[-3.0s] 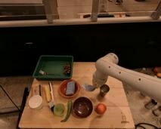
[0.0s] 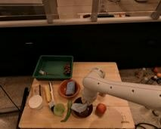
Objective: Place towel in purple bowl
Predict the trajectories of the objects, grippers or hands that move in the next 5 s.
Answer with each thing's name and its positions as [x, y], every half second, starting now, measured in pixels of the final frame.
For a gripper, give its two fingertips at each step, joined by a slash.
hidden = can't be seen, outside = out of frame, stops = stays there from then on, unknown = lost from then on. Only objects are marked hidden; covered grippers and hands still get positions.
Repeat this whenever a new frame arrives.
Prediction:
blue-grey towel: [80, 108] [80, 109] [80, 110] [80, 111] [80, 111] [81, 112] [79, 111] [80, 112] [80, 115] [81, 116] [81, 116]
robot's right gripper: [86, 105]/[85, 105] [86, 106]/[85, 106] [87, 108]/[86, 107] [87, 108]/[86, 108] [88, 109]/[86, 108] [88, 109]/[86, 108] [92, 110]/[79, 105] [96, 110]/[77, 103] [96, 109]/[77, 103] stops

